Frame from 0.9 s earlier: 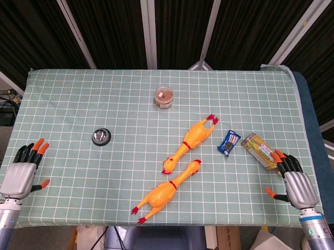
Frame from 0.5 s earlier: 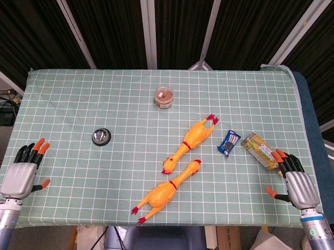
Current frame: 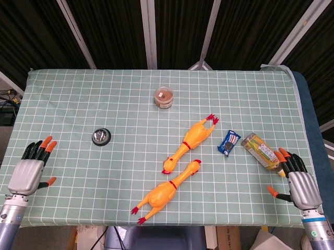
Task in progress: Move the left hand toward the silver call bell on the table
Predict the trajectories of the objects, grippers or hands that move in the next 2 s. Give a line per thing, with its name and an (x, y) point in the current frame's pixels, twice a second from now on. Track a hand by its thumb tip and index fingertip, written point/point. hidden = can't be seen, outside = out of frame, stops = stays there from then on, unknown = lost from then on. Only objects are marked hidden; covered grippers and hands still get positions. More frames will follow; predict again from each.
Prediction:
left hand: (55, 178)/(56, 142) (80, 151)/(87, 127) (90, 152)/(98, 130) (98, 146)/(107, 126) (101, 137)/(110, 116)

